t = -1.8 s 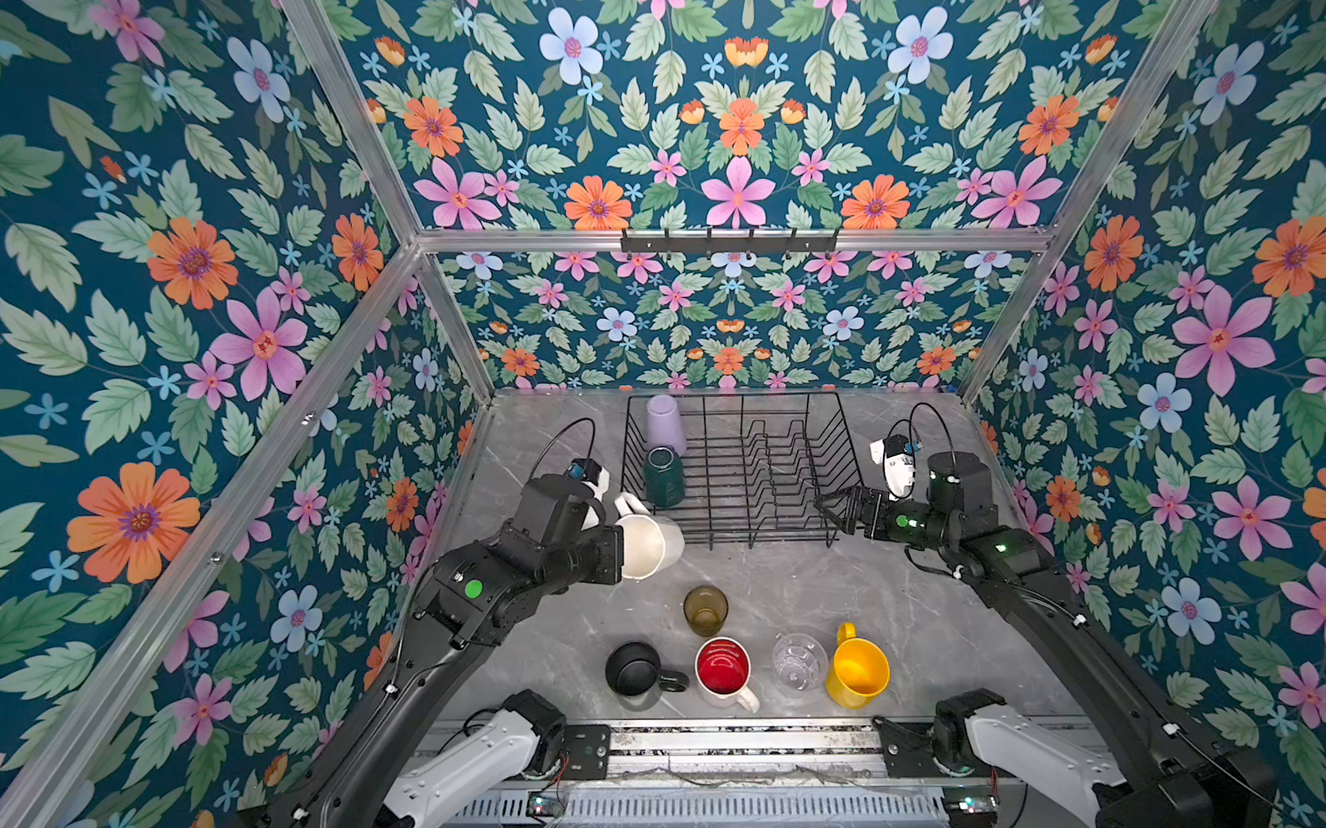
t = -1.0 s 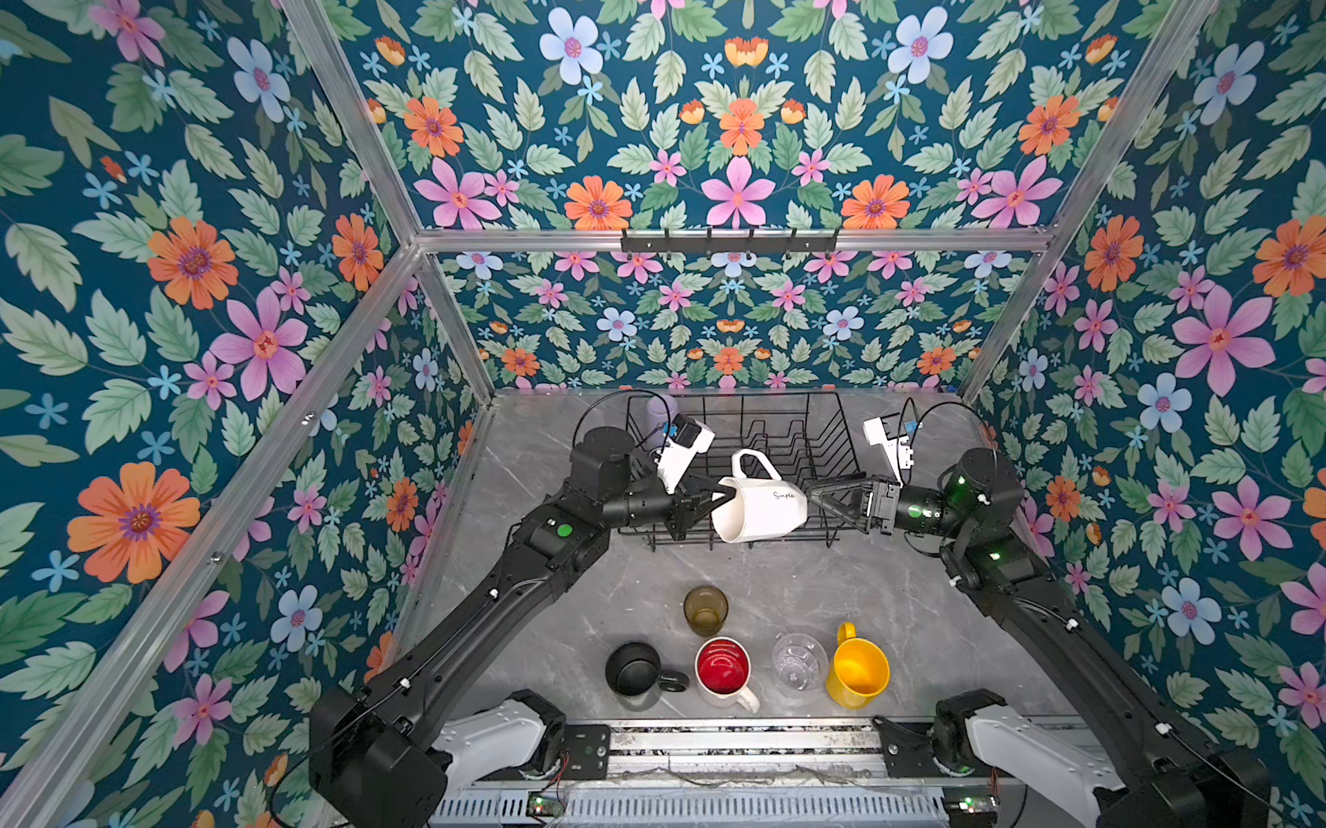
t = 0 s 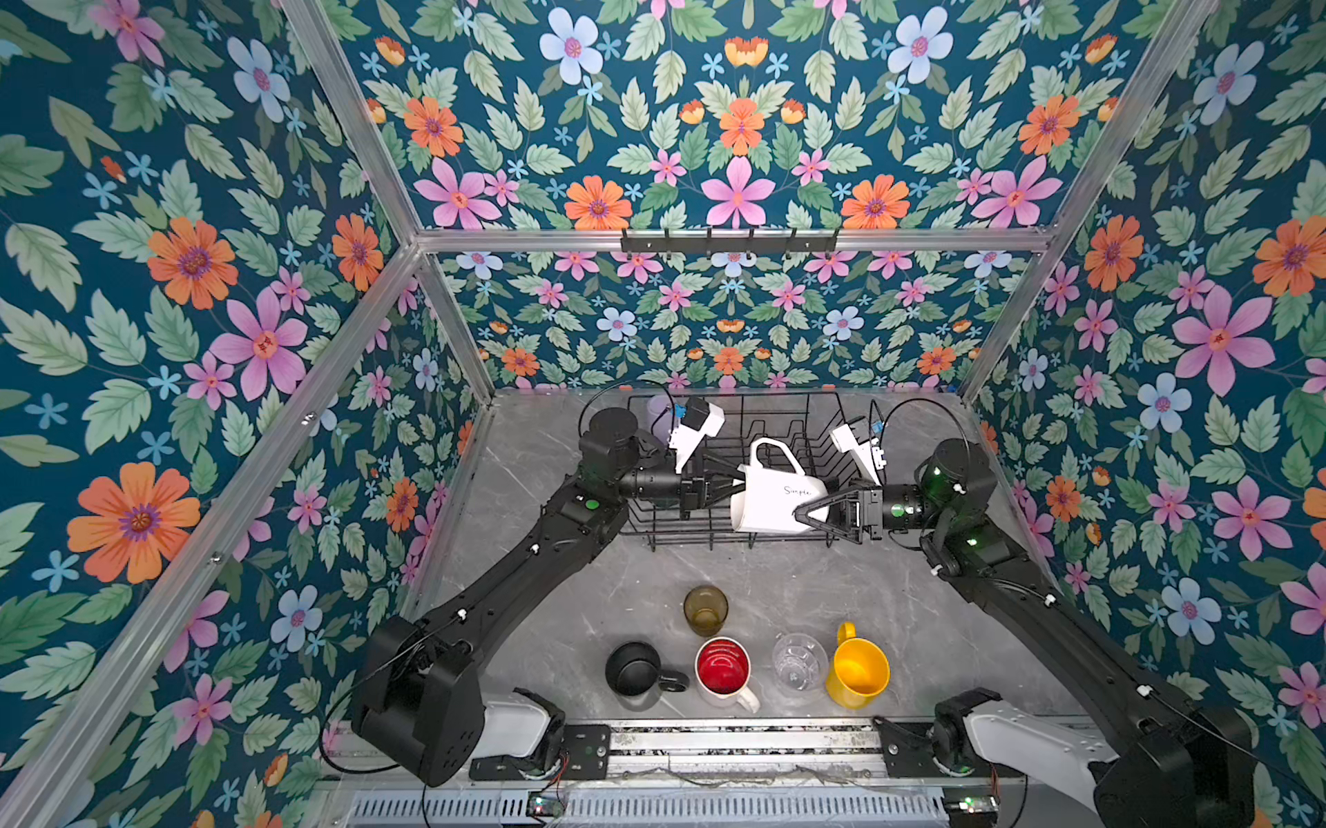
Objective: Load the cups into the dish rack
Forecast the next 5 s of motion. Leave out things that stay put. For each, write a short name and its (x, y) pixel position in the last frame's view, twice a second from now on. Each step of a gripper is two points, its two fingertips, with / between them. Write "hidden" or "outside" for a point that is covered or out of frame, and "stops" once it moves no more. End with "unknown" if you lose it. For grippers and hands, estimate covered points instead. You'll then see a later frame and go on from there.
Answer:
white mug: (779, 495) (779, 497) (779, 499) (778, 498) (778, 495) (779, 483) (801, 471) (820, 453) (828, 439) (831, 430) (830, 424)
robot's left gripper: (756, 477)/(756, 479) (757, 481)/(757, 483) (757, 481)/(758, 483) (757, 481)/(757, 483) (758, 480)/(758, 482) (758, 469)/(759, 484) (748, 455)/(758, 493) (712, 434)/(742, 465) (651, 416)/(700, 426) (614, 436)/(668, 441) (589, 451)/(647, 455)
robot's right gripper: (798, 512)/(787, 501) (789, 510)/(779, 499) (780, 510)/(771, 501) (780, 510)/(771, 502) (780, 508)/(771, 500) (779, 493)/(774, 488) (792, 485)/(788, 481) (819, 461)/(826, 466) (821, 440)/(849, 453) (819, 424)/(855, 437) (819, 422)/(856, 432)

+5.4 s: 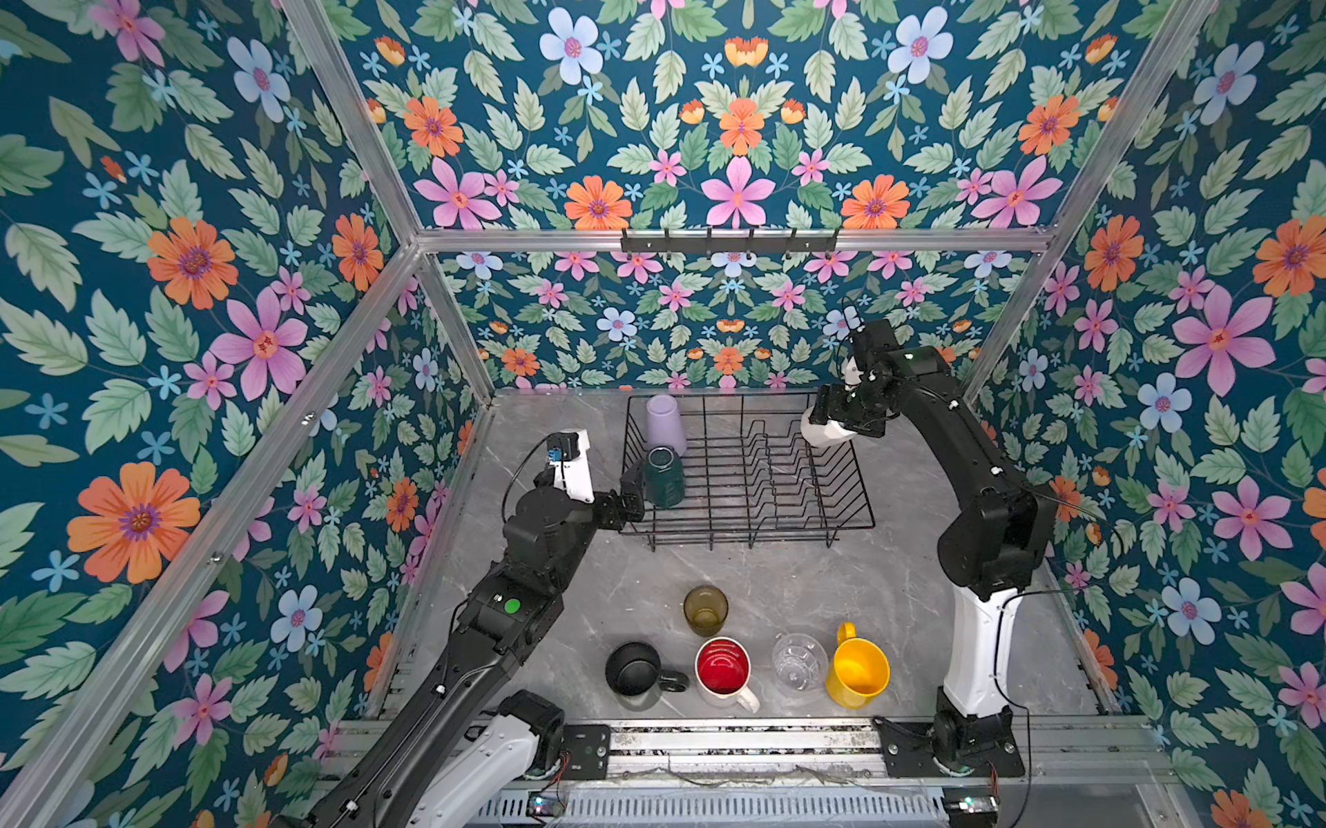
white mug: (827, 422) (821, 424) (816, 428) (812, 431) (807, 436) (806, 438) (805, 438) (804, 437) (804, 437) (802, 433) (797, 424)
robot's right gripper: (815, 419)/(852, 429) (806, 417)/(842, 425) (802, 421)/(838, 428) (797, 427)/(832, 434) (793, 431)/(828, 438) (791, 432)/(827, 437) (790, 434)/(830, 438) (793, 423)/(835, 426) (791, 431)/(830, 428) (798, 427)/(826, 423) (802, 426)/(827, 423)

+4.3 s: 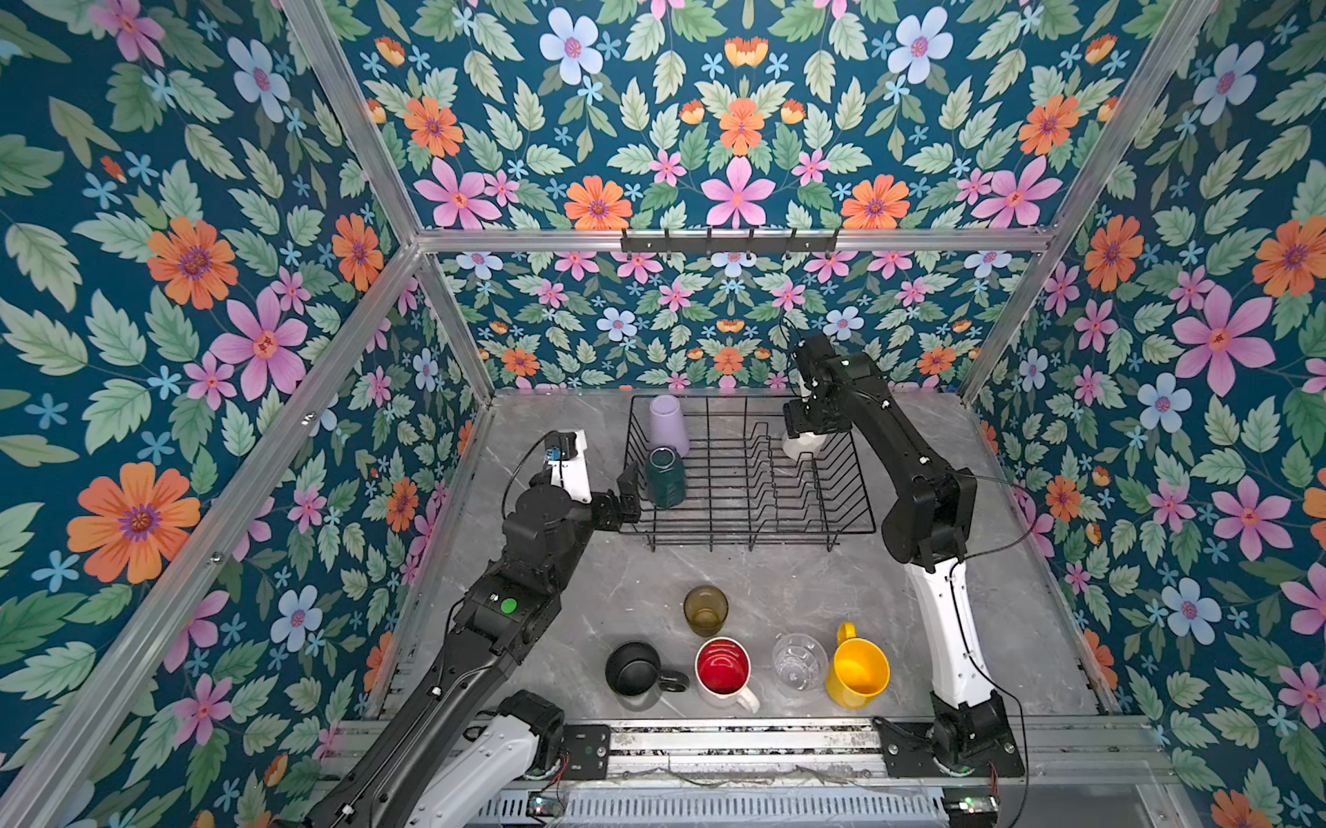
robot's right gripper: (796, 432)/(831, 427) (804, 426)/(822, 424) (821, 423)/(849, 421) (855, 458)/(876, 460) (857, 469)/(867, 471) (864, 488)/(870, 488) (858, 485)/(893, 490) (831, 430)/(879, 425) (812, 430)/(852, 411) (803, 423)/(839, 402) (801, 434)/(834, 414)

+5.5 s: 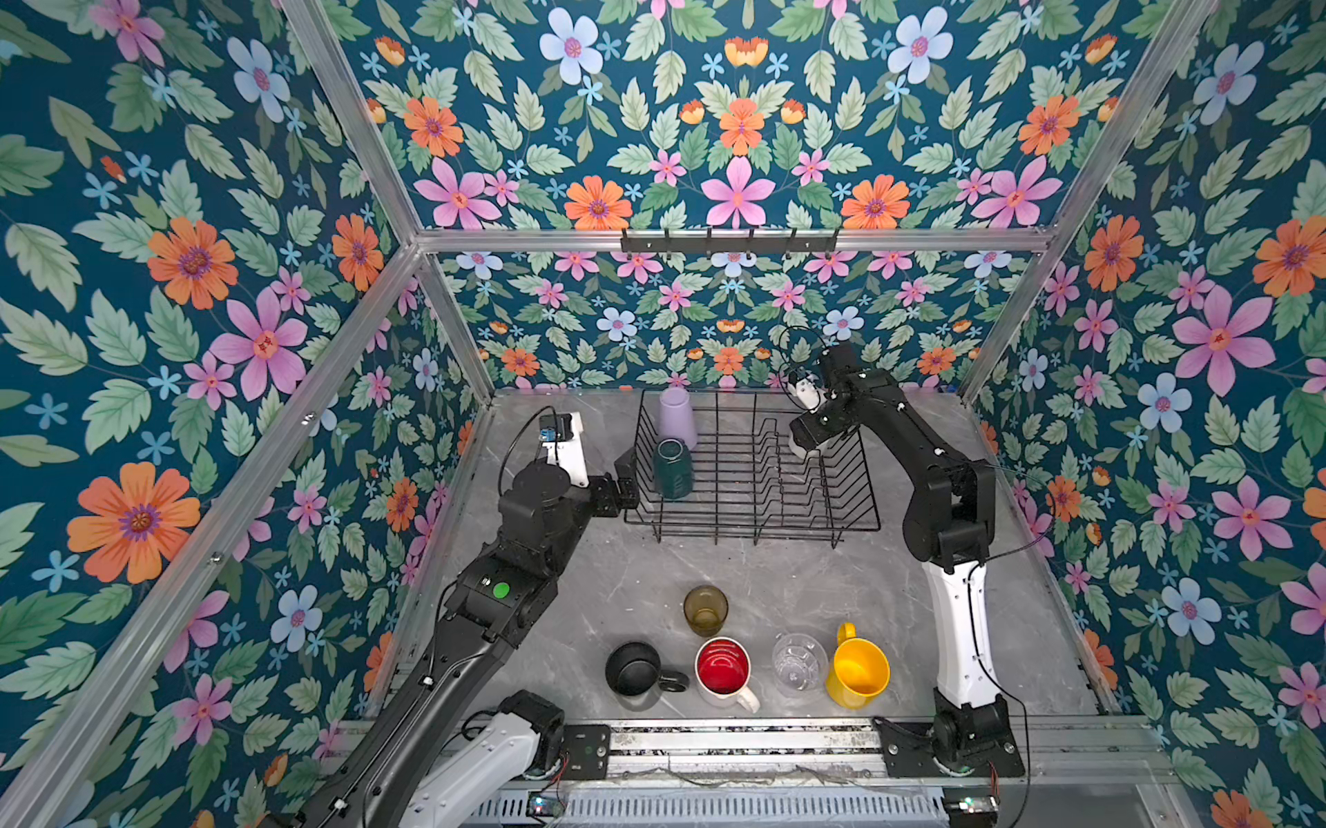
robot's right gripper: (799, 440)/(830, 422) (804, 431)/(833, 414) (808, 421)/(842, 409) (811, 411)/(846, 403) (807, 421)/(842, 414) (801, 436)/(835, 431) (797, 441)/(834, 437) (796, 438)/(838, 433) (813, 421)/(859, 418) (850, 515)/(898, 514) (868, 615)/(905, 617)

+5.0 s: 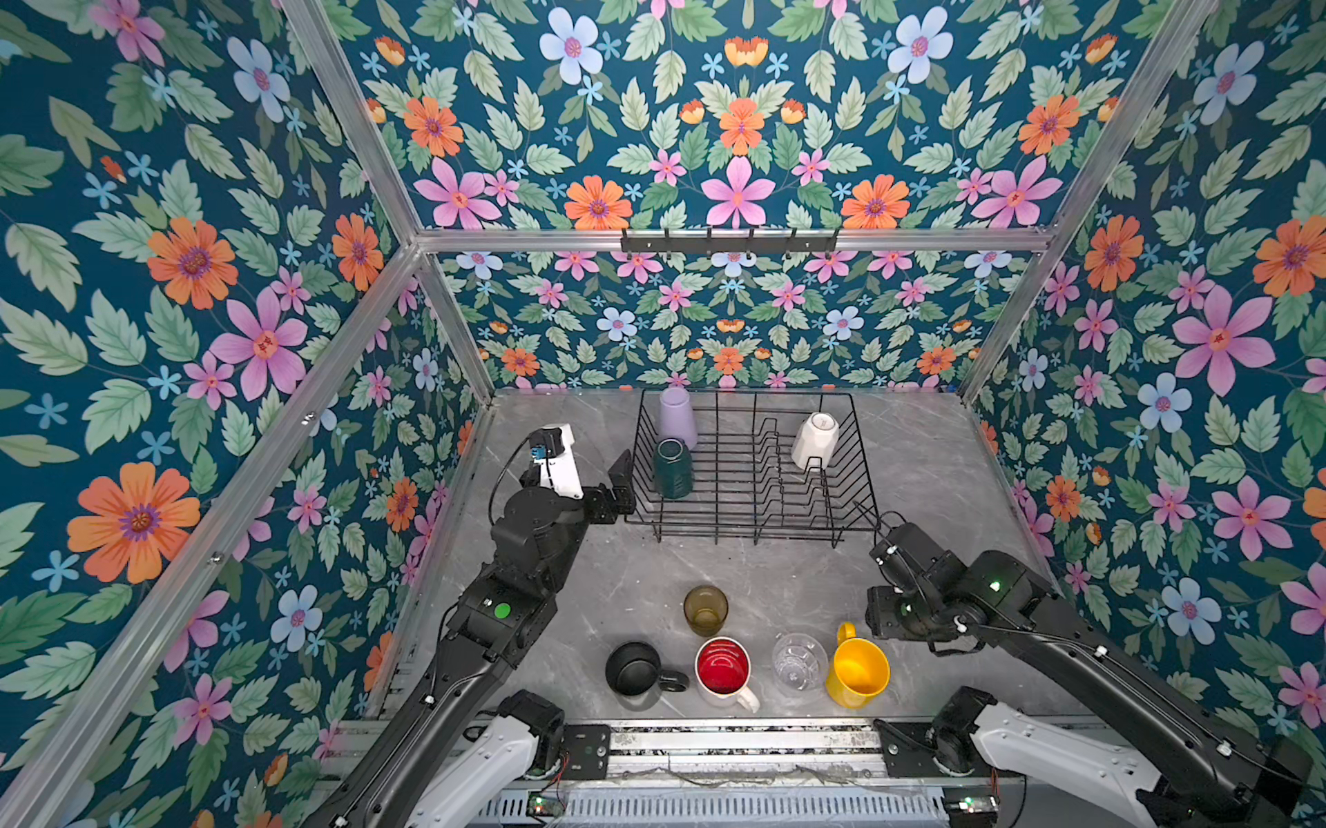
yellow mug: (858, 669) (858, 669) (858, 665) (856, 653) (856, 639) (854, 634) (855, 581) (817, 528) (778, 504) (757, 506) (745, 509)
robot's left gripper: (570, 455)/(630, 454) (570, 456)/(630, 456) (567, 455)/(627, 455) (565, 456)/(626, 455) (567, 454)/(627, 454) (570, 452)/(630, 452) (575, 450)/(634, 451) (633, 453)/(680, 464) (669, 459)/(702, 479) (700, 481)/(713, 516) (709, 493)/(710, 535)
robot's right gripper: (867, 620)/(904, 622) (871, 660)/(902, 662) (862, 660)/(888, 661) (873, 645)/(881, 645) (879, 641)/(882, 641) (874, 640)/(876, 640) (884, 591)/(888, 592) (836, 525)/(839, 525) (802, 494)/(805, 492) (778, 491)/(779, 489) (765, 492)/(765, 489)

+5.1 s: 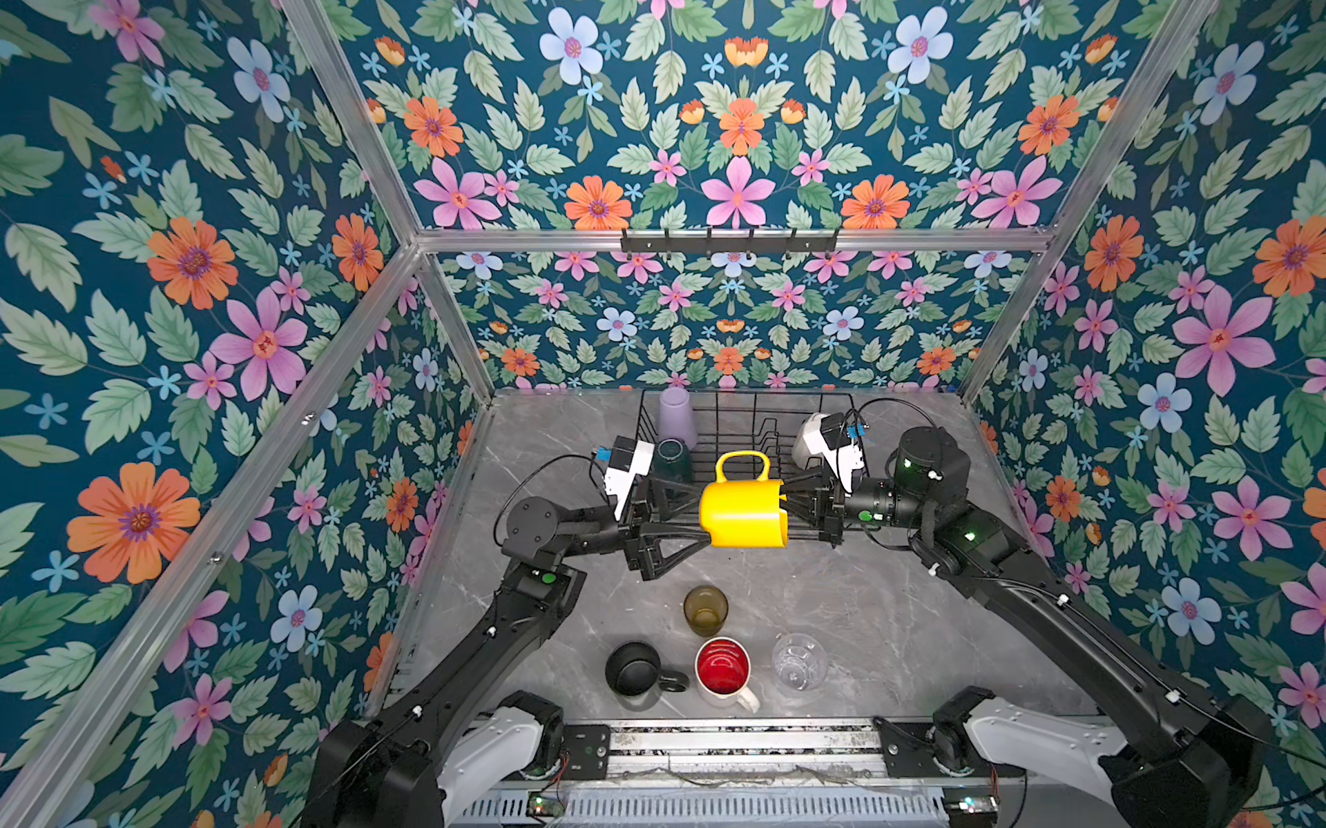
yellow mug: (744, 509) (732, 514) (719, 520) (713, 513) (706, 509) (711, 511) (717, 464) (719, 435) (719, 418) stops
robot's left gripper: (709, 493)/(709, 535) (712, 498)/(708, 543) (714, 503)/(707, 548) (717, 503)/(708, 546) (717, 505)/(710, 535) (719, 504)/(709, 537) (721, 464)/(725, 497) (704, 424)/(736, 435) (702, 412)/(740, 422) (698, 416)/(736, 428) (697, 419)/(734, 431)
robot's right gripper: (763, 492)/(764, 489) (751, 495)/(752, 492) (735, 499)/(736, 496) (728, 493)/(728, 490) (722, 490)/(722, 488) (728, 491)/(729, 477) (772, 471)/(790, 452) (828, 475)/(860, 479) (828, 498)/(860, 505) (863, 508)/(894, 521) (863, 508)/(891, 520)

